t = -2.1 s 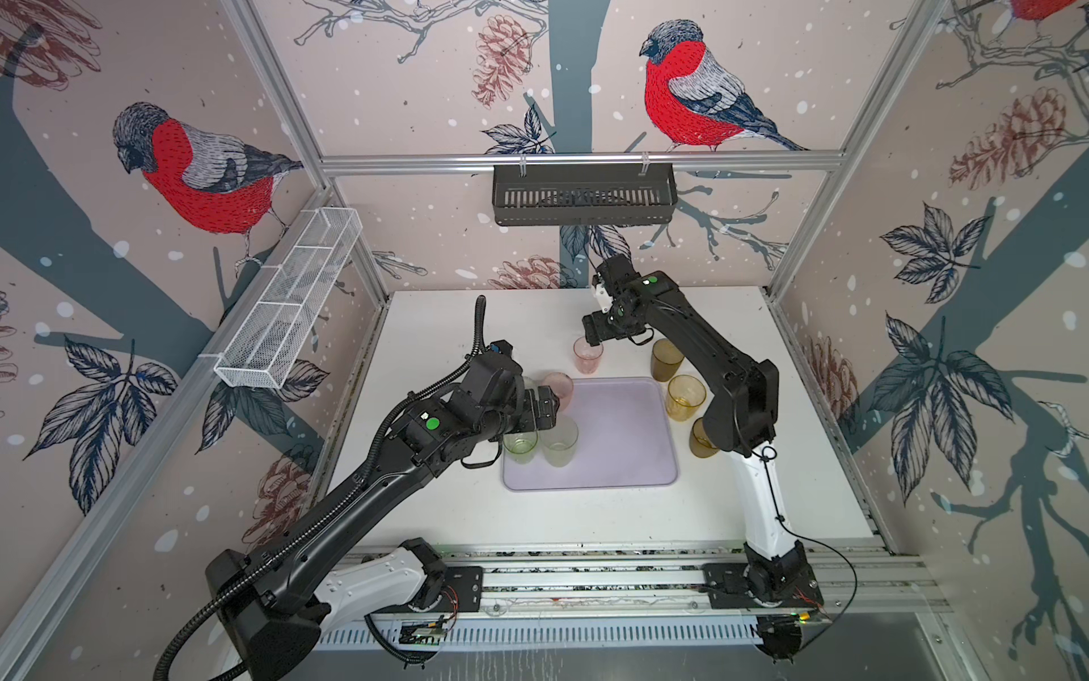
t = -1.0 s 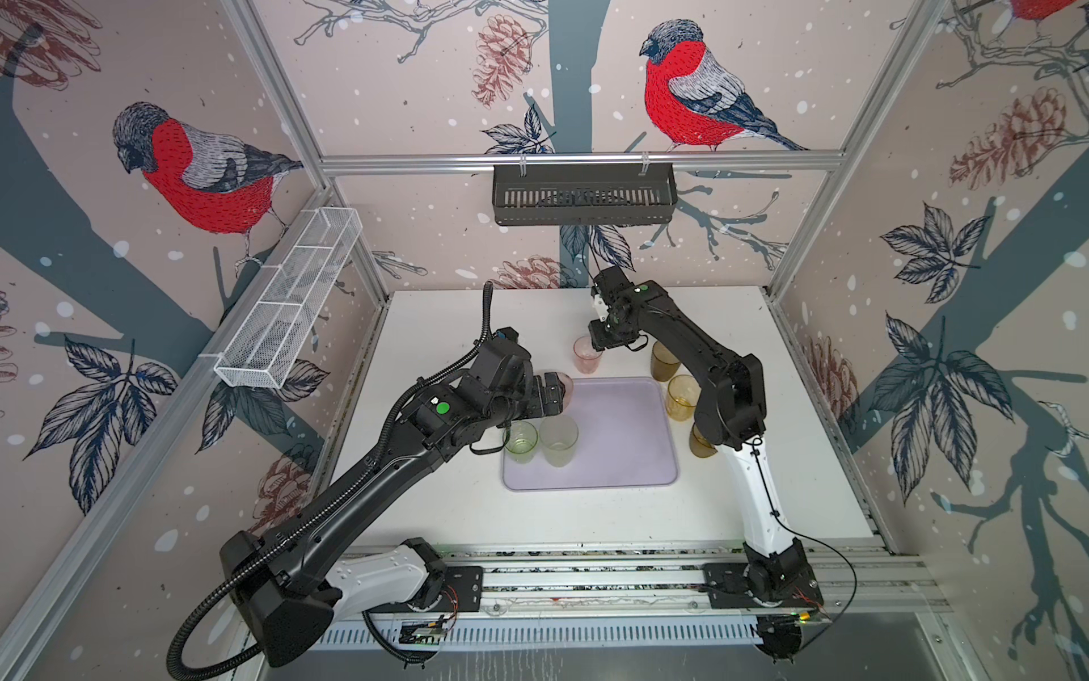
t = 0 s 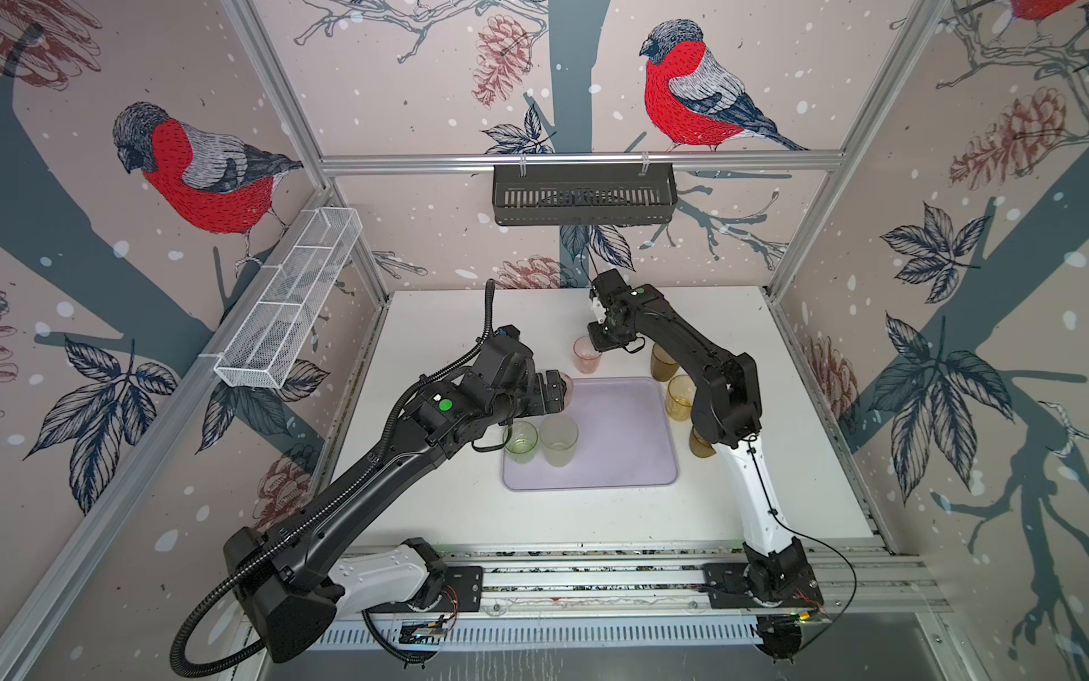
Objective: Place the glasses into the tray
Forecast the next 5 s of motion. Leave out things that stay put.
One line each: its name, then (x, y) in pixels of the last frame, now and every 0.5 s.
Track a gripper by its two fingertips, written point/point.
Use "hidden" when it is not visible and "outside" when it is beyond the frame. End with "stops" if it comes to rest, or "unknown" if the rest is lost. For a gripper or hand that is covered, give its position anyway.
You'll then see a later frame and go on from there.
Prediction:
pink glass: (587, 354) (587, 354) (587, 354) (589, 354) (590, 350) (596, 346) (603, 347) (606, 356) (602, 367) (600, 376) (596, 384)
robot's right gripper: (595, 346)/(605, 344) (597, 347)/(605, 345) (598, 346)/(603, 345) (599, 345)/(601, 345) (602, 342)/(604, 341) (609, 337)/(611, 337) (615, 337)/(617, 336) (618, 348)/(620, 348) (616, 358)/(617, 358) (613, 368)/(614, 367) (607, 374)/(609, 373)

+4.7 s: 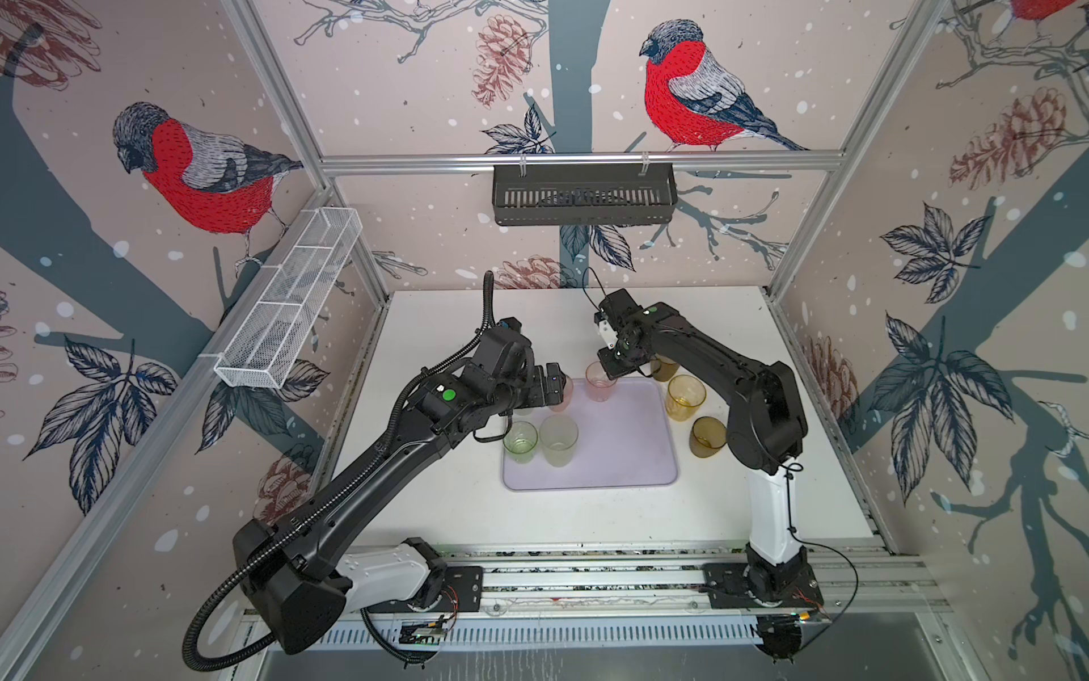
robot's left gripper: (520, 384)/(564, 379) (519, 384)/(563, 379) (518, 384)/(562, 379) (518, 384)/(562, 379) (518, 384)/(562, 379) (518, 384)/(562, 379) (518, 384)/(562, 379) (518, 384)/(562, 378) (518, 383)/(563, 378) (514, 388)/(558, 384) (509, 401)/(552, 399)
robot's right gripper: (611, 371)/(613, 371) (606, 377)/(608, 376) (603, 381)/(605, 380) (601, 380)/(603, 379) (601, 381)/(603, 380) (601, 382)/(603, 381) (601, 382)/(603, 381) (596, 382)/(607, 377) (593, 367)/(614, 359) (596, 360)/(624, 351) (604, 357)/(638, 350)

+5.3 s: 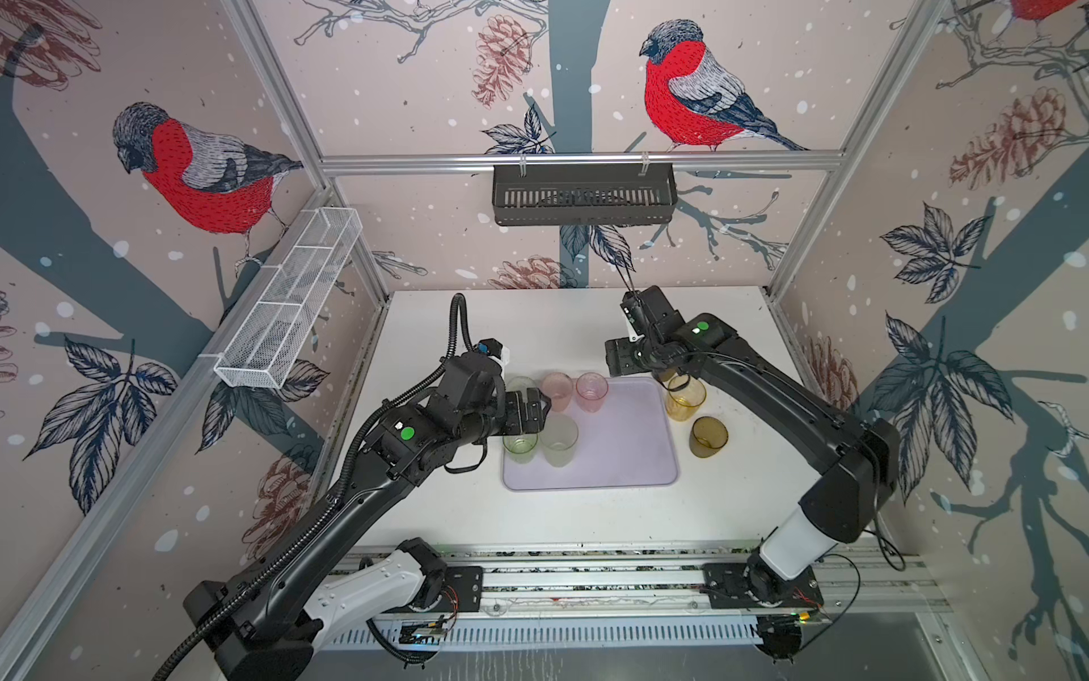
robot's left gripper: (506, 405)/(549, 403) (520, 400)/(566, 393) (546, 385)/(591, 375) (579, 379)/(622, 373) (618, 403)/(665, 404) (619, 406)/(668, 414) (581, 399)/(628, 411) (572, 398)/(617, 415) (564, 402)/(608, 421) (556, 409)/(600, 426) (551, 413)/(595, 430)
robot's right gripper: (607, 360)/(644, 354) (635, 342)/(673, 336) (662, 336)/(698, 334) (684, 342)/(721, 343) (704, 367)/(743, 371) (717, 386)/(760, 392) (724, 389)/(767, 400) (719, 404)/(760, 416) (714, 418)/(753, 432) (712, 422)/(745, 435) (714, 427)/(739, 437)

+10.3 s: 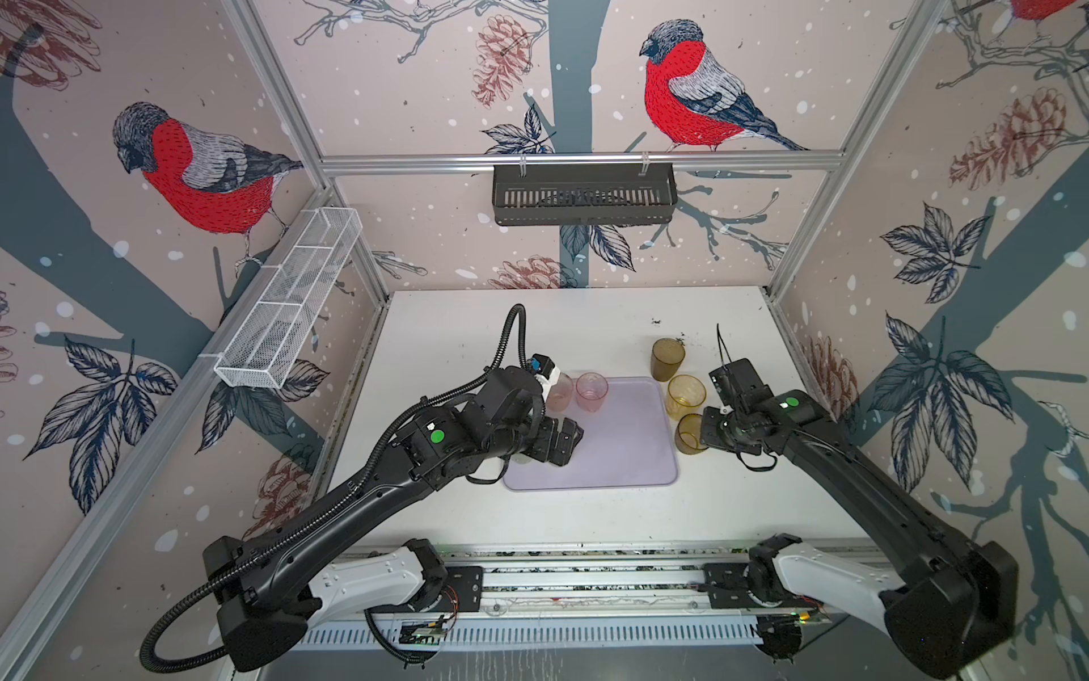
dark amber glass: (692, 434) (674, 429) (650, 423) (629, 419) (616, 422) (609, 429) (604, 435) (601, 438) stops
robot's left gripper: (537, 416)/(581, 433) (533, 419)/(577, 434) (525, 421)/(569, 432) (519, 421)/(563, 431) (514, 425)/(559, 433) (513, 426)/(558, 433) (513, 425)/(558, 433) (513, 439)/(556, 450) stops
robot's right gripper: (711, 436)/(714, 436) (695, 431)/(697, 431) (665, 420)/(668, 421) (646, 414)/(648, 413) (631, 416)/(633, 416) (625, 426)/(627, 425) (617, 429)/(620, 429) (614, 433)/(617, 433) stops

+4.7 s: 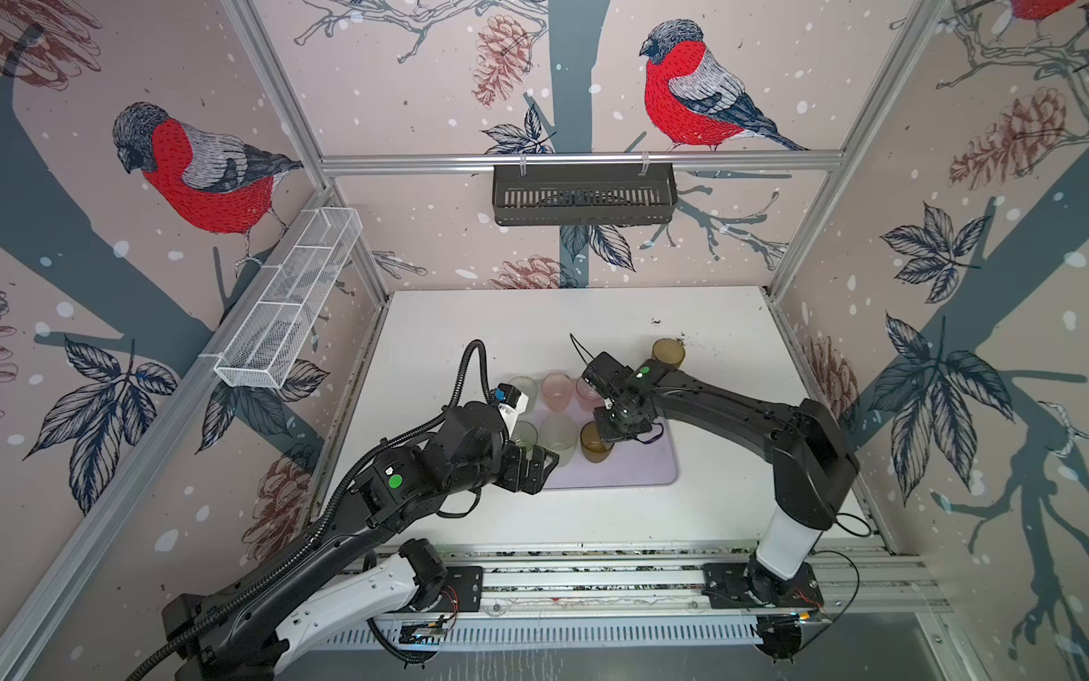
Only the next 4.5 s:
robot's left gripper: (516, 445)/(557, 459) (515, 445)/(557, 458) (515, 444)/(557, 458) (515, 444)/(557, 457) (520, 441)/(562, 454) (527, 435)/(568, 445) (552, 435)/(596, 447) (585, 423)/(632, 432) (587, 406)/(632, 419) (572, 410)/(614, 426)
robot's right gripper: (611, 435)/(613, 435) (609, 436)/(615, 435) (606, 435)/(618, 433) (603, 430)/(623, 427) (608, 409)/(636, 407) (638, 383)/(672, 384) (668, 361)/(705, 364) (672, 350)/(711, 352) (680, 346)/(722, 350) (675, 347)/(719, 355)

